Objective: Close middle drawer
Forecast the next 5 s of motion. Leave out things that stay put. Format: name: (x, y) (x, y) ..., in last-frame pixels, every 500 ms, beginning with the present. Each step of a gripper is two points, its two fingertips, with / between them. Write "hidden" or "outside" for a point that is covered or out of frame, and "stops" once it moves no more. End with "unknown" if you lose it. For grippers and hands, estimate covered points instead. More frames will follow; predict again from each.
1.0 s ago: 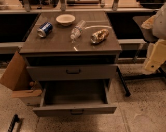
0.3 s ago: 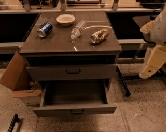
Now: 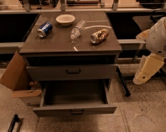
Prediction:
robot gripper: (136, 37)/(136, 82) (131, 44)/(133, 89) (120, 60)/(123, 104) (110, 74)/(116, 117) (107, 80)/(113, 121) (103, 87)/(110, 126) (100, 93)/(108, 130) (98, 100)/(105, 131) (97, 111)/(101, 127) (98, 116)/(100, 122) (99, 117)/(100, 120)

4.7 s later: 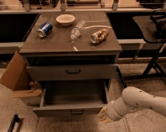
grey drawer with black handle: (75, 99) (75, 99) (75, 99) (75, 99) (75, 97) (75, 96) (75, 94) (75, 91) (75, 89) (75, 86) (75, 85)
robot gripper: (98, 117)/(99, 120) (100, 117)/(101, 120) (101, 117)/(102, 120) (102, 116)/(103, 118) (101, 111)/(102, 113) (102, 108)/(103, 110) (103, 105)/(104, 107) (103, 102)/(104, 104) (104, 98)/(105, 101) (105, 94)/(105, 96) (105, 90)/(106, 93)

